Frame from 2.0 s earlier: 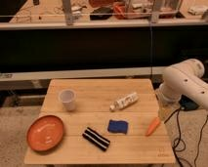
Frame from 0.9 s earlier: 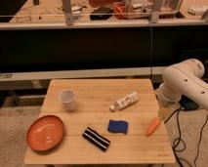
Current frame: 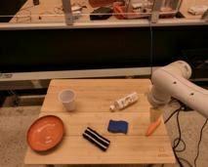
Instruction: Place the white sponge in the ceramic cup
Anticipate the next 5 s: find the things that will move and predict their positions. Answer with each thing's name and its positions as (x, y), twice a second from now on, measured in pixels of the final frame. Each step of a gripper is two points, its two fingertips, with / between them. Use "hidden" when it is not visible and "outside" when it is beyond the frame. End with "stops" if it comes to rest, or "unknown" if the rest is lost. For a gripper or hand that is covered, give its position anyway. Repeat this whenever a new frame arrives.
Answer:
robot's right gripper: (151, 122)/(144, 99) (141, 127)/(133, 103) (136, 132)/(128, 108) (130, 135)/(123, 112) (128, 136)/(122, 113) (127, 136)/(122, 114) (125, 135)/(121, 114) (124, 135)/(119, 114) (123, 134)/(119, 114) stops

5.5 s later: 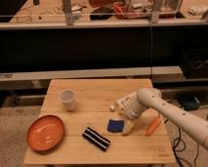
blue sponge: (117, 126) (117, 125) (116, 124) (115, 123) (114, 122) (112, 116) (106, 109) (98, 104) (92, 99) (85, 94) (77, 91)
robot's right gripper: (122, 133)/(116, 114) (122, 134)/(116, 114) (121, 133)/(115, 115) (119, 130)/(115, 119) (117, 123)/(115, 119) (115, 117)/(114, 116) (109, 109)/(109, 108) (102, 104)/(101, 103) (95, 99)/(94, 98) (88, 95)/(88, 94) (81, 90)/(81, 89)

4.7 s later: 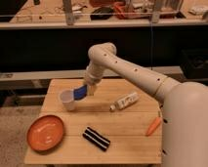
blue sponge: (81, 93) (75, 90) (71, 89) (69, 89) (68, 90) (67, 90) (67, 91) stops
robot's right gripper: (86, 93)/(85, 92) (79, 90)/(79, 89) (75, 88)/(75, 87) (74, 89)/(73, 88) (72, 89)/(72, 88) (72, 90)/(71, 89) (71, 90)/(71, 89) (71, 90)/(70, 89) (71, 92)/(69, 89) (71, 94)/(69, 87) (71, 96)/(68, 86)

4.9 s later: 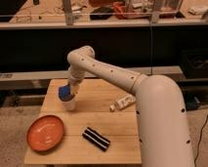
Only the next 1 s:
robot's right gripper: (71, 94)/(69, 88) (72, 98)/(68, 84) (72, 100)/(67, 82)

